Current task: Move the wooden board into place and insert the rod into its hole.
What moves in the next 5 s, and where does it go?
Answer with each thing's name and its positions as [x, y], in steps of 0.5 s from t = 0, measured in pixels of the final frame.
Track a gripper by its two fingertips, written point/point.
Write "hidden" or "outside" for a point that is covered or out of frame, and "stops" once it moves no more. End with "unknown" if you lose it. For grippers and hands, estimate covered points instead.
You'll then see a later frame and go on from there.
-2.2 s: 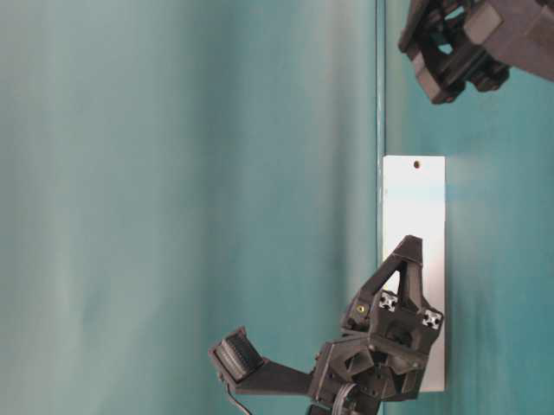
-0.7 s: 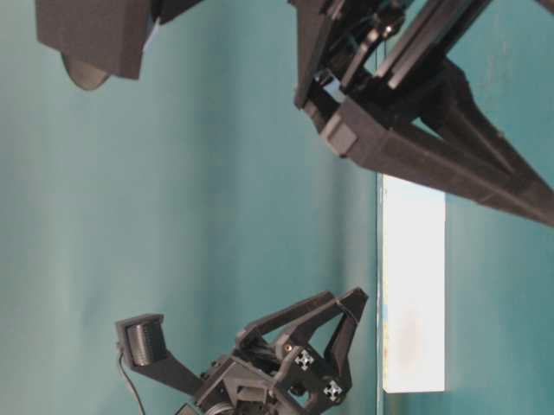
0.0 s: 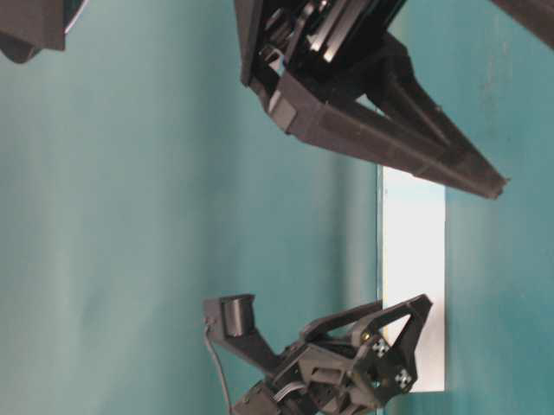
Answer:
white wooden board: [414, 273] [414, 273] [402, 268] [390, 247] [413, 174] [443, 102] [475, 40] [509, 14] [528, 9] stops
left gripper: [428, 297]/[390, 302] [448, 290]/[400, 296] [433, 285]/[392, 291] [420, 263]/[386, 271] [448, 181]/[410, 192] [483, 96]/[440, 111] [519, 24]/[473, 41] [550, 0]/[509, 10] [552, 0]/[533, 0] [552, 0]/[532, 0] [552, 9]/[524, 12]
right gripper: [500, 188]/[552, 65] [472, 186]/[552, 86] [407, 170]/[494, 72] [344, 150]/[427, 52] [326, 143]/[405, 45] [318, 141]/[395, 42] [312, 140]/[389, 39] [312, 140]/[393, 34] stops

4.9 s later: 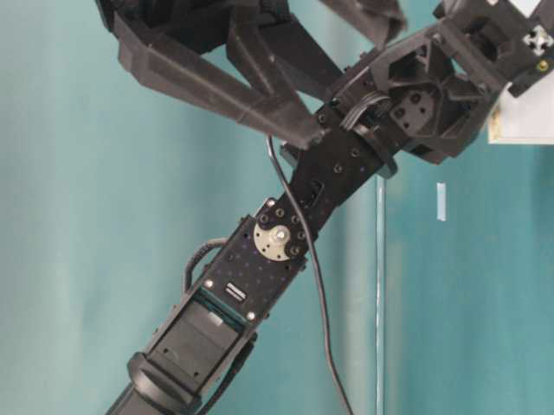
left gripper: [552, 0]/[524, 0] [552, 42]/[524, 56] [552, 60]/[519, 78] [552, 79]/[515, 100] [552, 97]/[511, 121] [552, 100]/[512, 124] stops
right gripper: [313, 140]/[394, 34] [310, 137]/[389, 32] [350, 136]/[432, 44] [389, 135]/[474, 56] [429, 134]/[516, 68] [552, 186]/[552, 164] outside outside outside outside outside

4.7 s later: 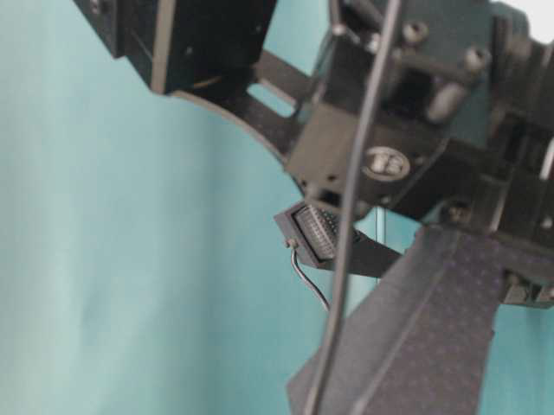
small wooden rod: hidden hidden hidden hidden hidden hidden [467, 301] [289, 238] [229, 144] hidden [385, 65]
left gripper: [552, 104]/[514, 125] [552, 104]/[514, 125] [552, 104]/[514, 126] [552, 105]/[515, 126] [552, 105]/[515, 126] [552, 105]/[515, 126] [552, 105]/[515, 126] [552, 109]/[522, 129] [552, 112]/[526, 129] [552, 96]/[516, 113] [552, 78]/[531, 93]
right gripper: outside outside outside outside outside outside [458, 362]/[465, 340] [259, 274]/[274, 262] [218, 129]/[230, 123] [291, 11]/[302, 7] [352, 76]/[365, 69]

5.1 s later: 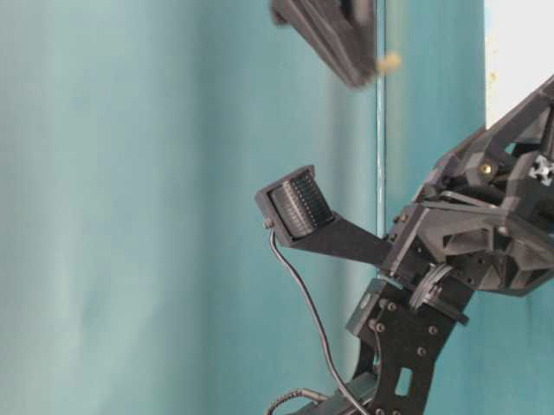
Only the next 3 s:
small wooden rod: [385, 65] [456, 87] [471, 92] [480, 91] [483, 87] [485, 85] [486, 80]
right gripper: [359, 84]/[372, 76] [431, 109]/[445, 100] [446, 115]/[462, 106] [455, 114]/[472, 104] [459, 111]/[476, 101] [461, 106]/[478, 96] [463, 88]/[480, 78]

